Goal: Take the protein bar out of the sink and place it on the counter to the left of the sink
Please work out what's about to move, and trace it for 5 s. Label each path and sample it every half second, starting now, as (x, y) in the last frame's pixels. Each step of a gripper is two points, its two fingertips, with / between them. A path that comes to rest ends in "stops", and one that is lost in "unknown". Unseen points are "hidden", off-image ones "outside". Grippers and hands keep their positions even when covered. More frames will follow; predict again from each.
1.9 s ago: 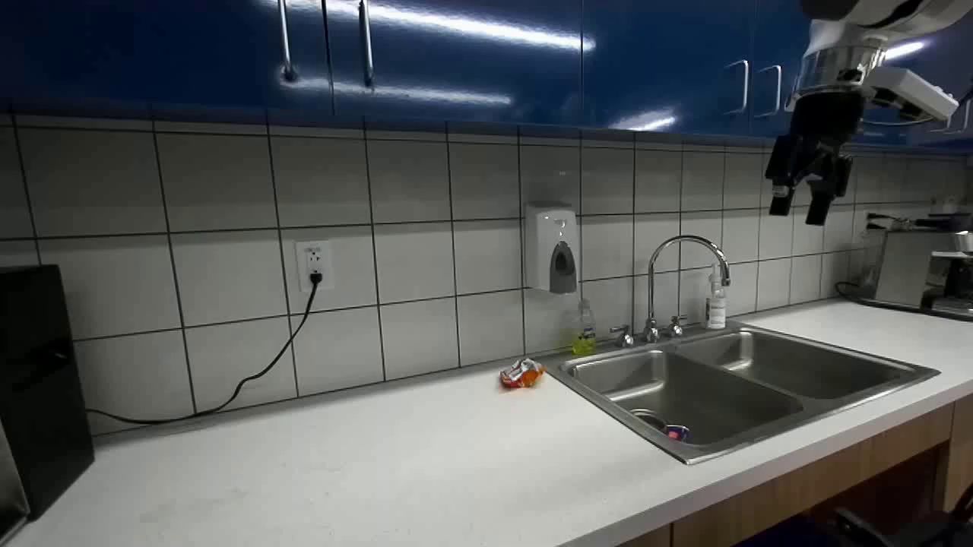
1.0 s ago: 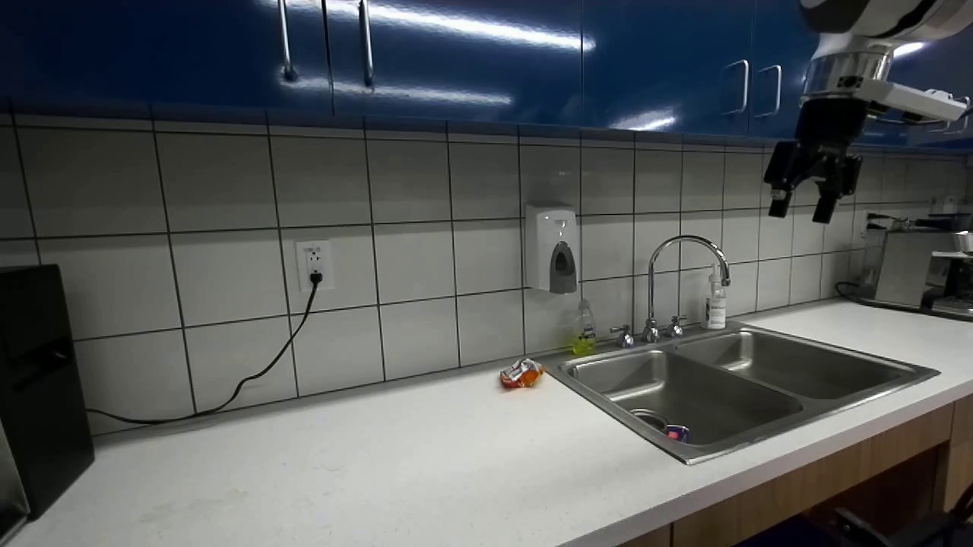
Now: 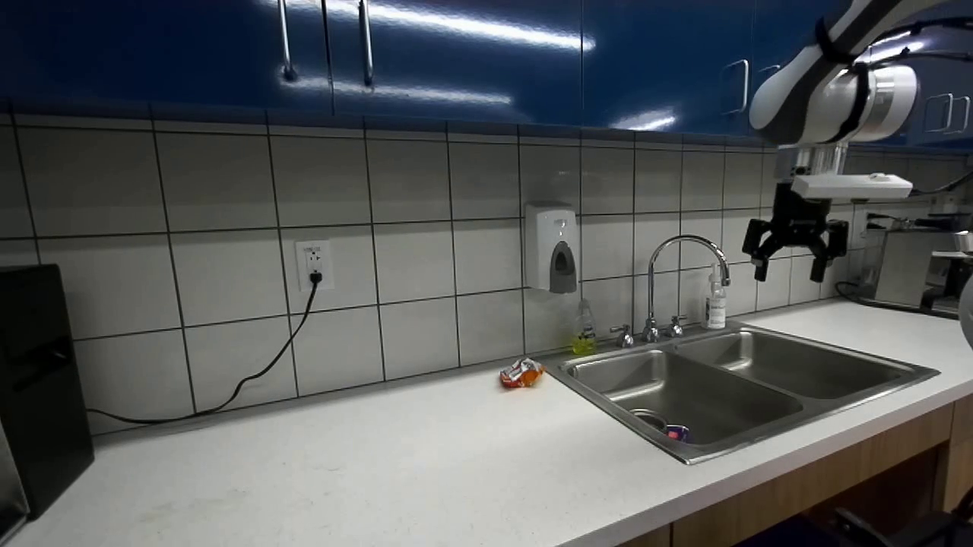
gripper: (814, 279)/(764, 280) (776, 328)/(730, 330) (743, 359)/(702, 363) (725, 382)/(686, 388) (720, 401)/(681, 407) (719, 408)/(681, 414) (719, 409)/(681, 415) (717, 418)/(679, 424) (707, 424)/(670, 431) (703, 427)/(666, 434) (697, 430)/(657, 432)

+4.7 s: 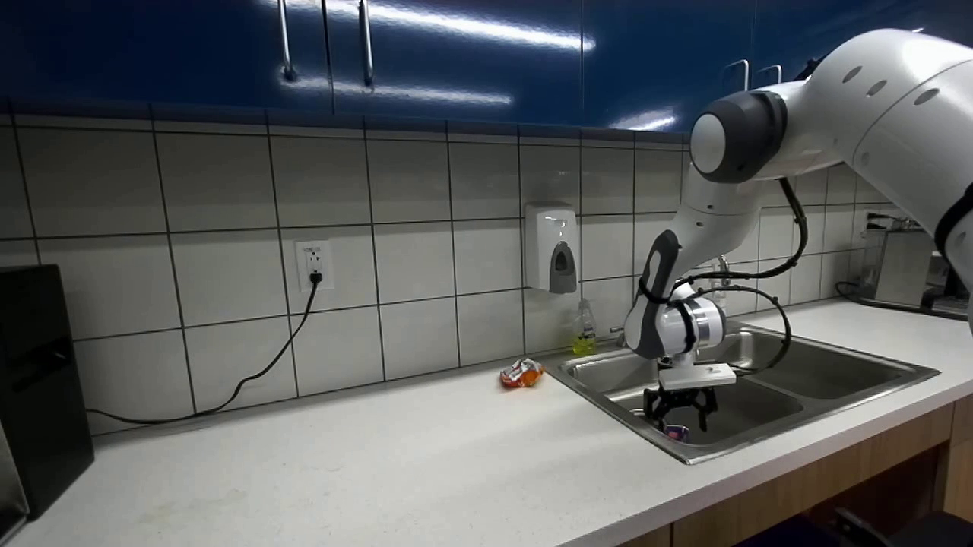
purple protein bar: (678, 441) (678, 441) (678, 441) (678, 441) (678, 441) (678, 440) (675, 431) (672, 422) (671, 406) (672, 380) (660, 385)
gripper: (701, 428)/(663, 434) (697, 430)/(656, 431) (699, 437)/(657, 434) (698, 441)/(656, 438) (697, 447)/(656, 444) (686, 447)/(660, 445) (683, 446)/(666, 445) (683, 439)/(666, 438) (679, 411)/(662, 410) (680, 385)/(663, 384) (677, 374)/(661, 376)

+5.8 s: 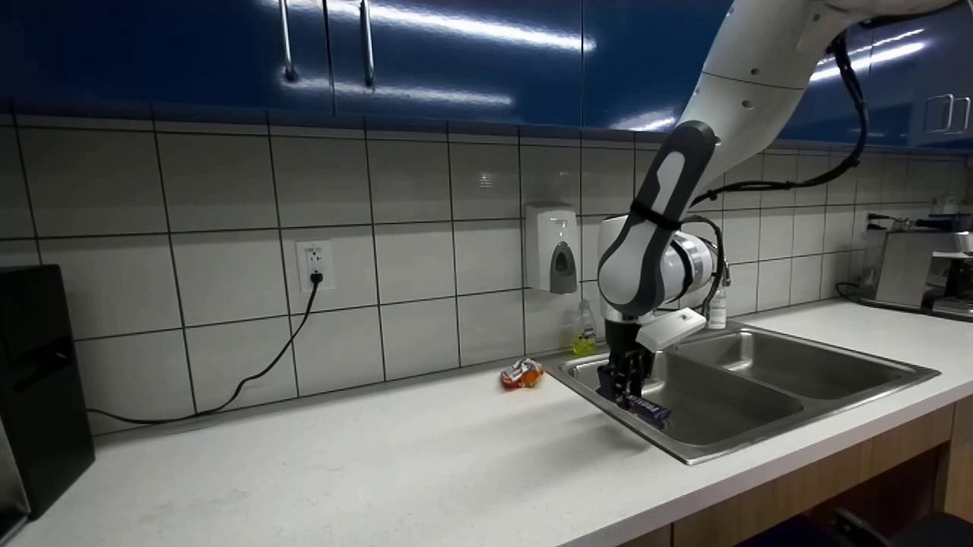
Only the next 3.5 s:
purple protein bar: (635, 406) (625, 425) (626, 438) (626, 443) (626, 448) stops
gripper: (634, 400)/(623, 408) (625, 423)/(616, 432) (626, 434)/(618, 444) (626, 443)/(618, 454) (629, 442)/(617, 458) (629, 425)/(610, 451) (628, 402)/(606, 424) (651, 378)/(620, 390)

